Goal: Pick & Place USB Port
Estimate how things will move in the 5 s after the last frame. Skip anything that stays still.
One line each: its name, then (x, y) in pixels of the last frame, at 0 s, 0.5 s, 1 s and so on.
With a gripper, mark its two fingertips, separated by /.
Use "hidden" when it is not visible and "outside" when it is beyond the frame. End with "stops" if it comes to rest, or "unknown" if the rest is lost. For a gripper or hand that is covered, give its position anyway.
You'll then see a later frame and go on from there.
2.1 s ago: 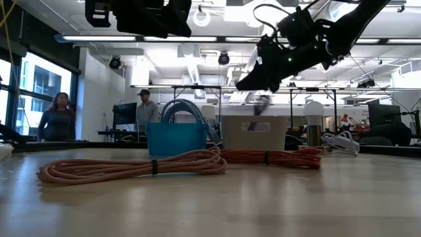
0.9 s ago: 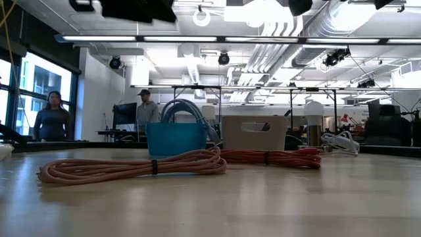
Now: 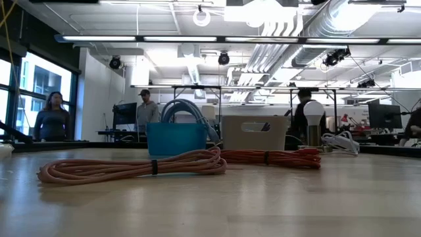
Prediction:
robot's left gripper: outside/(103, 3) (139, 9)/(125, 15) (139, 14)/(126, 19) (140, 20)/(127, 26) (142, 30)/(129, 37) (142, 31)/(130, 37) (142, 31)/(130, 36) (142, 32)/(130, 37) (142, 32)/(130, 37) (141, 32)/(128, 36) (140, 31)/(125, 34)
robot's right gripper: outside outside outside/(396, 40) outside outside outside outside outside outside outside outside

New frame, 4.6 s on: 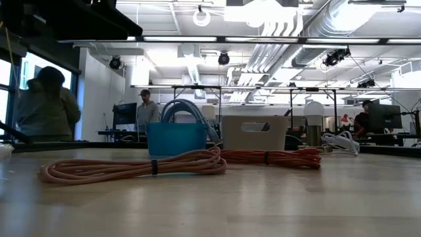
red coiled cable: hidden (408, 16) (353, 14) (285, 12) (263, 35) (252, 65) (247, 95) (246, 122) (230, 134) stops
robot's left gripper: (141, 31)/(127, 35) (140, 31)/(125, 34) (139, 30)/(124, 34) (139, 30)/(123, 34) (139, 30)/(122, 33) (139, 30)/(123, 33) (140, 31)/(126, 36) (140, 31)/(126, 37) (140, 31)/(126, 37) (135, 35)/(115, 33) (142, 58)/(123, 51)
robot's right gripper: outside outside outside outside (254, 41)/(254, 41) (256, 68)/(256, 68) (249, 94)/(249, 94) (249, 94)/(248, 97) (247, 60)/(243, 67) outside/(271, 6) (296, 0)/(280, 13)

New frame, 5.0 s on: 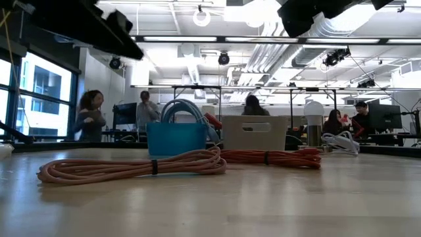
pink coiled cable: (134, 167) (134, 167) (134, 167) (134, 167) (135, 167) (142, 167) (149, 167) (159, 160) (171, 98) (181, 31) (203, 27)
robot's left gripper: (142, 58)/(123, 51) (148, 89)/(133, 77) (137, 108)/(121, 91) (142, 126)/(125, 107) (144, 133)/(130, 117) (149, 164)/(134, 150) (147, 192)/(140, 188) (160, 178)/(160, 178) (168, 92)/(168, 92) (177, 24)/(177, 24) (206, 23)/(206, 23)
robot's right gripper: (296, 0)/(280, 13) (304, 4)/(288, 17) (307, 7)/(289, 19) (307, 8)/(290, 21) (309, 25)/(292, 36) (308, 27)/(291, 37) (310, 22)/(292, 34) (310, 22)/(292, 33) (319, 10)/(298, 24) outside outside

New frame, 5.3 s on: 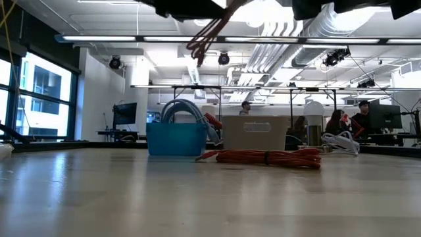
pink coiled cable: (216, 25) (228, 11) (236, 11) (239, 16) (240, 17) (246, 23) (255, 25) (257, 43) (254, 68) (251, 92) (260, 108)
robot's left gripper: (223, 15)/(223, 15) outside outside outside outside (241, 10)/(239, 7) (219, 37)/(212, 35) (214, 44)/(207, 43) (214, 45)/(207, 44) stops
robot's right gripper: outside outside outside outside outside outside outside (249, 29)/(249, 29) (247, 58)/(246, 59) (245, 82)/(245, 83) (245, 87)/(245, 90)

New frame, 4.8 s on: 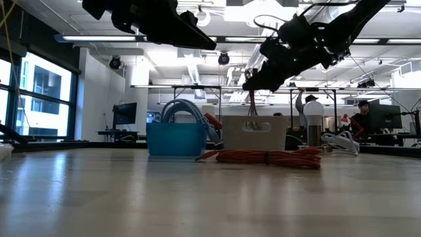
pink coiled cable: (252, 100) (271, 120) (269, 124) stops
red-orange coiled cable: (264, 158) (264, 158) (264, 158) (264, 158) (264, 158) (264, 158) (264, 158) (264, 158) (264, 158) (264, 157) (259, 149)
robot's left gripper: (213, 47)/(206, 46) (213, 47)/(206, 46) (210, 47)/(201, 45) (209, 46)/(199, 44) (206, 39)/(194, 35) outside (138, 8)/(118, 6) (130, 49)/(109, 50) (132, 53)/(112, 53) stops
robot's right gripper: (245, 87)/(245, 88) (245, 86)/(245, 91) (257, 38)/(248, 49) (288, 46)/(272, 59) (293, 66)/(278, 75) (271, 83)/(258, 90) (264, 88)/(256, 95) (266, 117)/(260, 122) (265, 147)/(263, 149) (269, 153)/(267, 155) (264, 150)/(264, 150)

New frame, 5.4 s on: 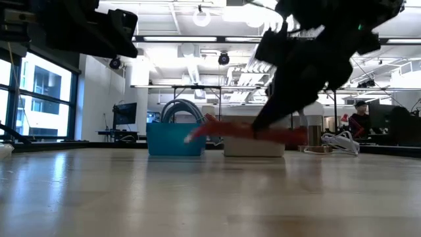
red-orange coiled cable: (250, 132) (257, 58) (252, 52) (247, 72) (244, 96) (246, 108) hidden hidden hidden hidden hidden
robot's left gripper: (136, 55)/(118, 56) (144, 44)/(127, 46) (148, 52)/(133, 56) (149, 53)/(135, 58) (147, 59)/(132, 65) (147, 75)/(131, 82) (144, 74)/(126, 81) (123, 56)/(104, 57) (2, 81)/outside outside outside
robot's right gripper: (255, 126)/(255, 126) (261, 53)/(261, 53) (257, 45)/(258, 45) (255, 62)/(255, 62) (247, 91)/(247, 91) (248, 97)/(248, 98) (245, 93)/(247, 96) (250, 47)/(246, 54) (283, 6)/(273, 18) outside/(279, 11) outside/(284, 7)

